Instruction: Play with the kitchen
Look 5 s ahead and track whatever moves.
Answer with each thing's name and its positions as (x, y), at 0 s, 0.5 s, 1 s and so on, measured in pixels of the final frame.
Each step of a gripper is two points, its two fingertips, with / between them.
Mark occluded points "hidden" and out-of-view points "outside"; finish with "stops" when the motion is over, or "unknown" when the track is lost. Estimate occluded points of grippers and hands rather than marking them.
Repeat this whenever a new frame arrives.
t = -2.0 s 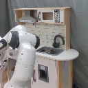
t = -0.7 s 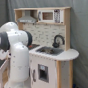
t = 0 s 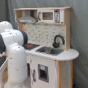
robot gripper: (9, 50)/(10, 56) (6, 49)/(8, 54) (4, 47)/(7, 53) outside outside outside outside outside outside outside outside

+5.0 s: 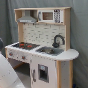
robot gripper: outside (1, 46)/(4, 50) (1, 46)/(6, 50) (4, 47)/(9, 51) (6, 48)/(12, 53) (9, 49)/(15, 54) (12, 50)/(18, 56) (14, 51)/(20, 58) (15, 52)/(22, 59) (18, 52)/(24, 60) (20, 53)/(26, 61)

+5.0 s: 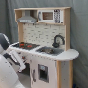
robot gripper: (20, 53)/(26, 61) (21, 54)/(26, 61) (21, 55)/(26, 62) (21, 54)/(27, 62) (21, 53)/(27, 61) (22, 53)/(27, 60) (22, 54)/(27, 60) (22, 55)/(26, 60) (23, 56)/(25, 59) (23, 56)/(25, 59) (23, 57)/(25, 58)

